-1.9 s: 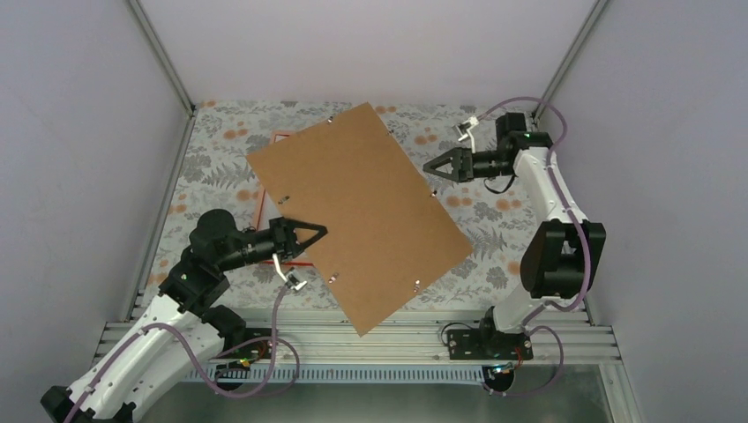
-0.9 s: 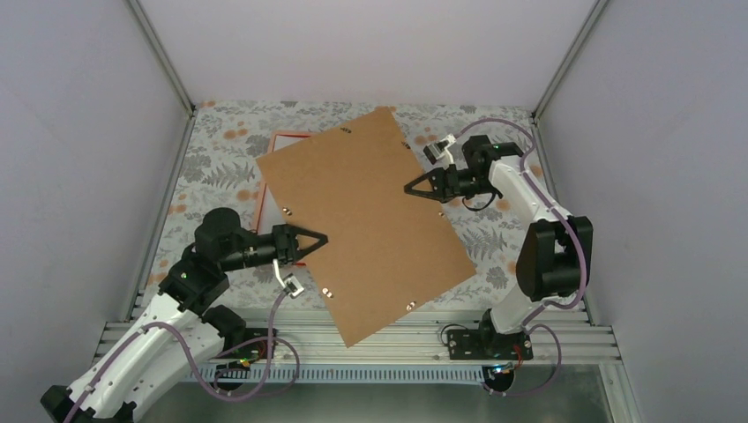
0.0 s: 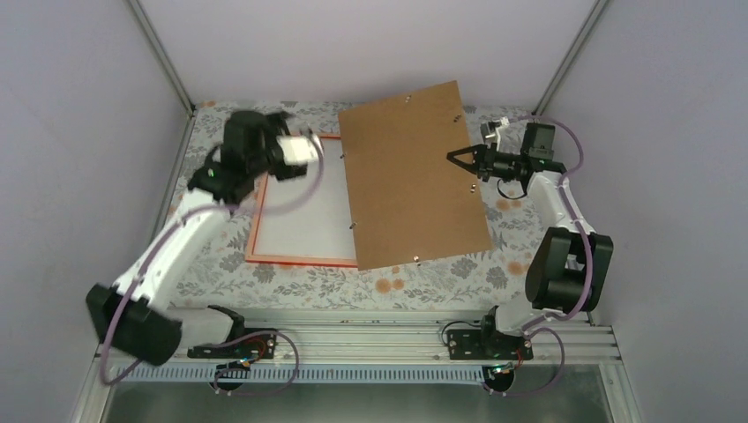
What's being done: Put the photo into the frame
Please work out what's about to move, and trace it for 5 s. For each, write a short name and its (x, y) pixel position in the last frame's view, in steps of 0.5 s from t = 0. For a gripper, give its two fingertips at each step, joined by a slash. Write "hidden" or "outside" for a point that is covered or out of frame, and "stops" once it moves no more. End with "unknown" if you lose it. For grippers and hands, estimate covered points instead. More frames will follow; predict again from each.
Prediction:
brown backing board: (411, 176) (393, 138) (373, 127) (368, 139) (365, 152) (367, 161) (372, 183) (369, 176) (367, 173) (356, 139) (355, 125)
orange picture frame: (317, 196) (317, 196) (317, 196) (317, 196) (317, 196) (317, 196) (317, 196) (320, 197) (340, 201) stops
robot's left gripper: (292, 116)/(306, 157) (241, 136)/(268, 143) (300, 134)/(307, 142) (308, 142)/(308, 143) (309, 152)/(309, 152) (306, 153)/(307, 154) (246, 170)/(264, 166) (261, 200)/(276, 194) (278, 197)/(290, 194) (291, 150)/(295, 157) (299, 144)/(299, 144)
robot's right gripper: (448, 156)/(448, 156) (436, 124)/(436, 124) (425, 115)/(425, 115) (416, 129)/(416, 129) (409, 151)/(409, 150) (410, 159)/(410, 159) (408, 168)/(408, 168) (405, 161)/(405, 162) (401, 160)/(401, 161) (399, 129)/(399, 130) (404, 124)/(403, 123)

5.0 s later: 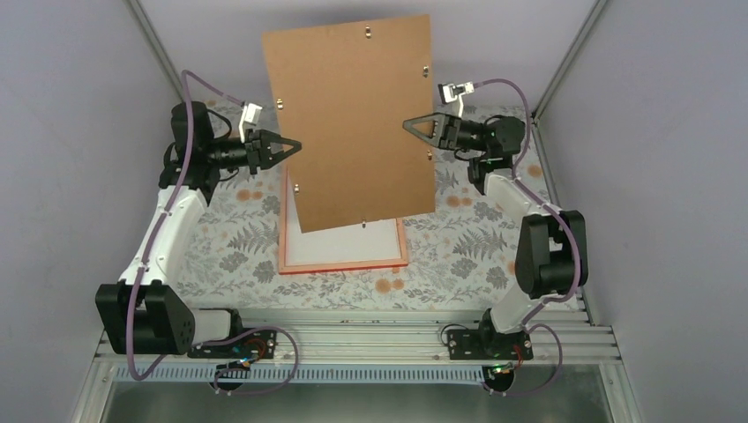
brown backing board: (355, 125) (350, 162) (348, 187) (346, 202) (341, 207) (333, 206) (331, 205) (332, 203) stops
robot's left gripper: (299, 144)/(299, 144) (298, 170)/(298, 170) (300, 195)/(300, 195) (300, 205)/(300, 205) (285, 207)/(292, 205) (264, 190)/(282, 189) (279, 218)/(290, 239) (288, 248)/(293, 277) (284, 226)/(294, 251) (245, 204)/(258, 212) (249, 208)/(259, 213)
robot's right gripper: (404, 124)/(403, 123) (397, 156)/(399, 157) (394, 189)/(397, 191) (388, 199)/(394, 201) (382, 192)/(390, 194) (388, 193)/(399, 194) (398, 222)/(407, 218) (400, 223)/(410, 218) (402, 224)/(411, 218) (399, 225)/(401, 224) (389, 225)/(390, 225)

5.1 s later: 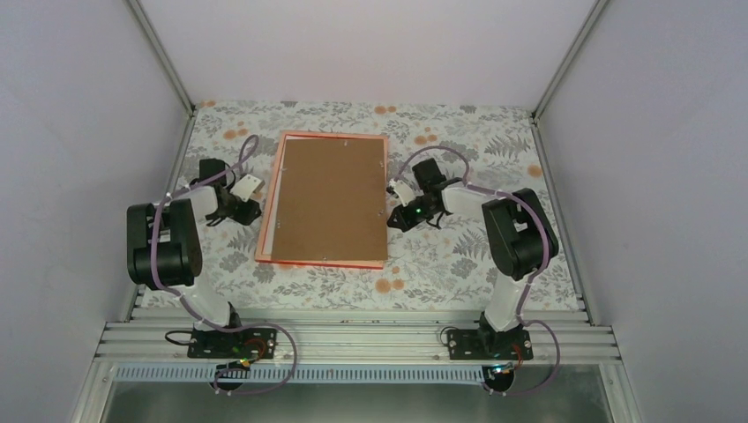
brown backing board: (333, 199) (333, 199) (335, 199) (342, 199) (353, 200) (359, 202) stops
orange picture frame: (327, 199) (331, 199) (334, 199) (341, 200) (353, 200) (359, 202) stops
robot's left gripper: (250, 208)/(260, 213) (259, 213)/(269, 219) (262, 215)/(272, 221) (263, 215)/(273, 221) (278, 214)/(288, 219) (276, 211)/(289, 218) (310, 220)/(319, 241) (295, 161)/(314, 175) (289, 156)/(308, 168) stops
robot's right gripper: (388, 224)/(388, 224) (390, 224)/(390, 223) (393, 222)/(393, 222) (393, 224)/(394, 223) (378, 230)/(378, 230) (373, 230)/(378, 224) (385, 231)/(391, 225) (393, 233)/(400, 226) stops

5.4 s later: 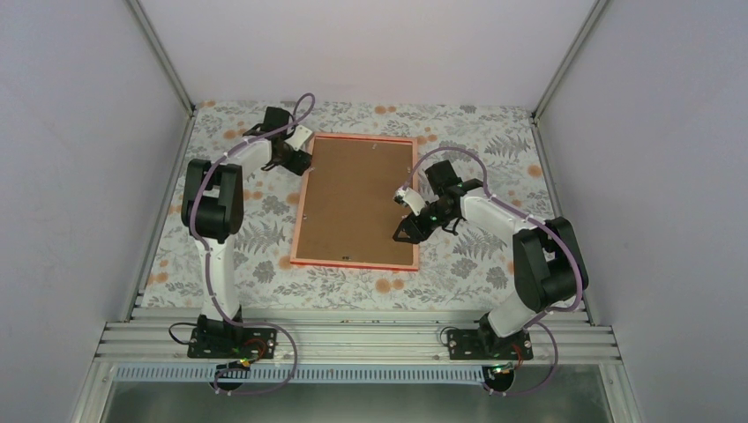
robot's left gripper: (291, 155)/(309, 166) (296, 166)/(311, 178) (325, 195)/(330, 220) (329, 240)/(329, 264) (330, 228)/(331, 252) (336, 235)/(335, 259) (337, 233)/(337, 256) (335, 225)/(336, 248) (309, 141)/(334, 174) (287, 177)/(315, 194) (272, 198)/(297, 206)
robot's right gripper: (394, 238)/(402, 230) (394, 238)/(401, 229) (395, 239)/(403, 230) (399, 241)/(405, 232) (405, 254)/(407, 249) (406, 254)/(408, 251) (407, 254)/(408, 251) (407, 255)/(408, 252) (399, 198)/(415, 175) (378, 207)/(392, 185) (328, 218)/(335, 197)

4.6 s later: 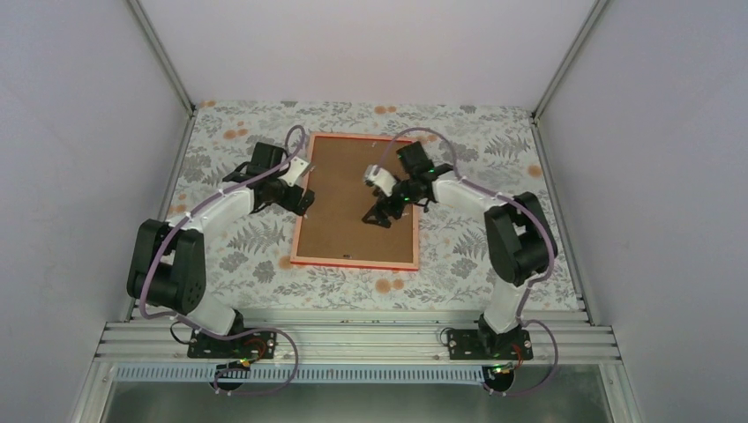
robot's left gripper: (284, 183)/(312, 200) (273, 199)/(297, 205) (278, 202)/(300, 208) (296, 207)/(317, 216) (287, 208)/(306, 217) (290, 201)/(309, 211) (292, 199)/(311, 209) (287, 216)/(305, 229) (299, 184)/(316, 197) (286, 185)/(302, 192) (292, 189)/(301, 193)
robot's right gripper: (364, 220)/(375, 195) (319, 216)/(326, 196) (320, 229)/(325, 211) (321, 231)/(326, 213) (321, 231)/(327, 213) (321, 231)/(327, 214) (321, 232)/(327, 214) (322, 234)/(327, 216) (345, 217)/(352, 202) (395, 186)/(408, 178) (405, 191)/(416, 187)

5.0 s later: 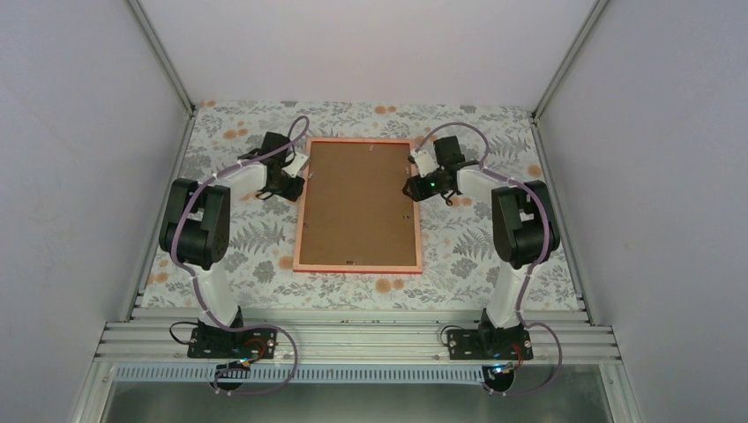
robot's left gripper: (292, 189)/(301, 193) (294, 190)/(301, 193) (297, 193)/(301, 196) (296, 205)/(305, 211) (299, 168)/(314, 177) (299, 169)/(313, 177) (301, 169)/(309, 175) (302, 168)/(308, 172) (296, 173)/(306, 178) (287, 175)/(310, 191) (328, 249)/(326, 279)
robot's right gripper: (405, 192)/(416, 187) (413, 200)/(426, 196) (408, 204)/(420, 201) (409, 217)/(423, 212) (360, 191)/(370, 185) (340, 191)/(350, 187) (343, 194)/(352, 190) (342, 197)/(351, 192) (341, 201)/(350, 196) (341, 203)/(350, 197) (344, 235)/(346, 228)

